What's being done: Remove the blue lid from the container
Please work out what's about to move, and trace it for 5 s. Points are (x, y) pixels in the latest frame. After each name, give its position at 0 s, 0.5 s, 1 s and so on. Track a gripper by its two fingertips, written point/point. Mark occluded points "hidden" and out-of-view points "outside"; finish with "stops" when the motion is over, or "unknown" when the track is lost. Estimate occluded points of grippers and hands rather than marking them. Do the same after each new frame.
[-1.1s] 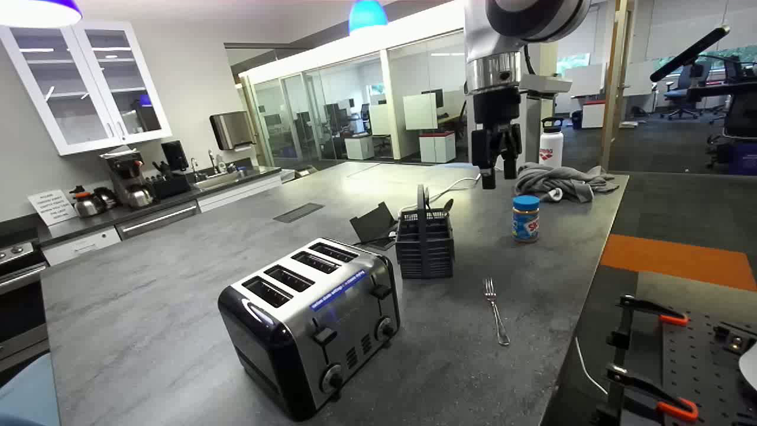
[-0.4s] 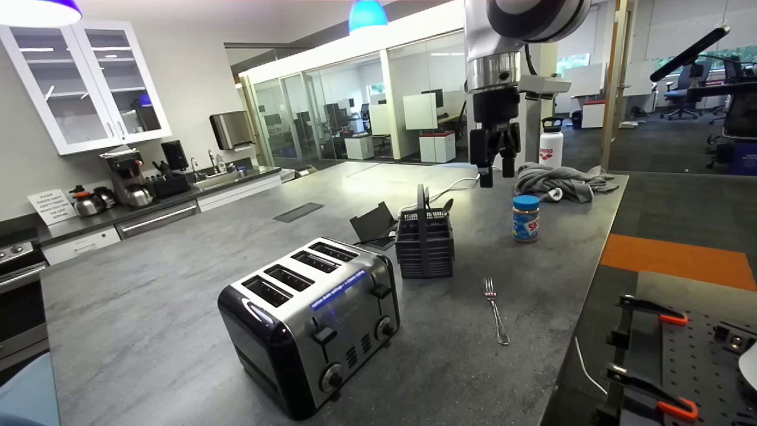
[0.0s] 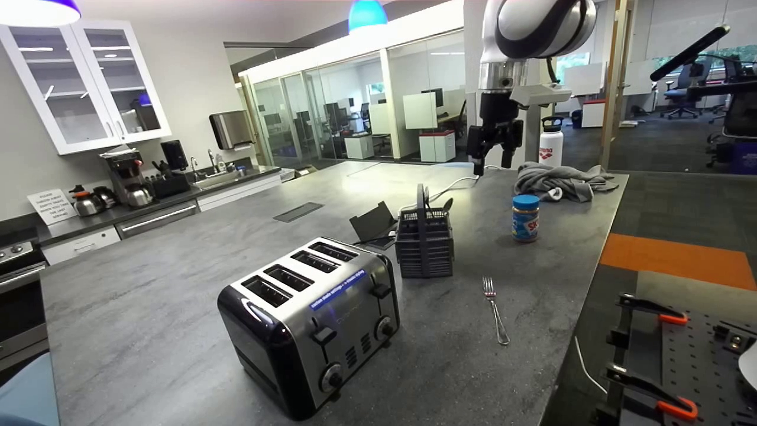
gripper: (503, 168)/(478, 175) (533, 166)/(504, 171) (540, 171)/(512, 178) (541, 171)/(512, 177) (546, 177)/(516, 182) (542, 188)/(513, 193) (541, 192)/(512, 197) stops

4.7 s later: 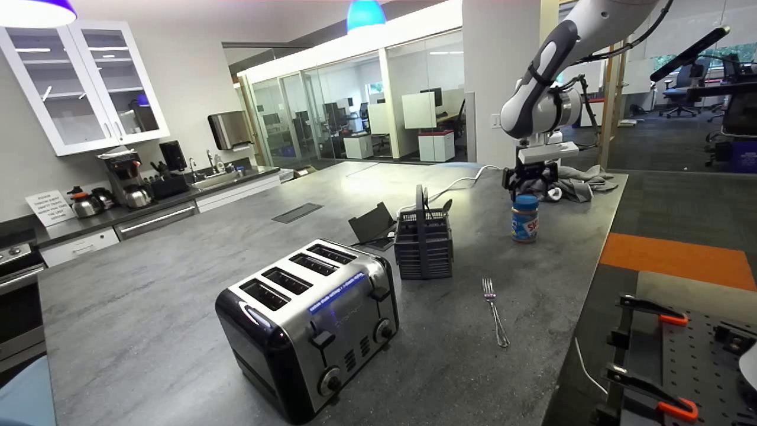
blue jar lid: (525, 202) (525, 202) (525, 202) (526, 202) (527, 199) (524, 191) (520, 180) (520, 182) (521, 188) (524, 198) hidden
gripper: (543, 196)/(514, 200) (542, 196)/(514, 200) (541, 198)/(513, 202) (540, 202)/(516, 206) (539, 202)/(516, 205) (536, 190)/(513, 194) (530, 181)/(507, 183) (526, 175)/(503, 176) (531, 190)/(509, 190) (536, 206)/(514, 206) (532, 198)/(506, 198)

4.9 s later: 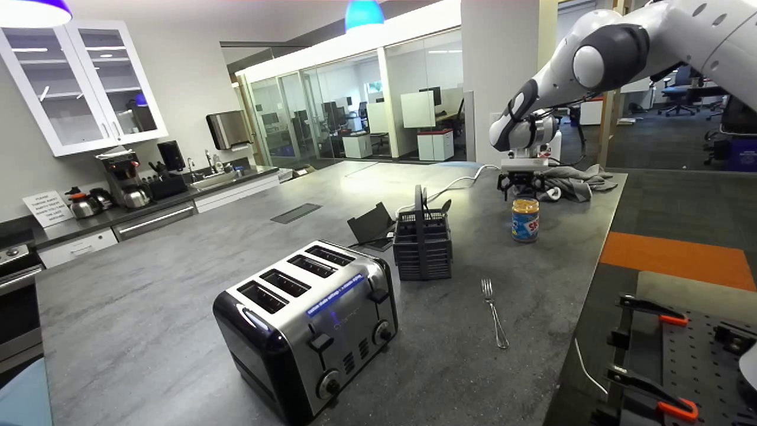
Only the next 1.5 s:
gripper: (533, 200)/(507, 200) (534, 176)/(507, 175) (544, 150)/(515, 151) (544, 148)/(514, 150)

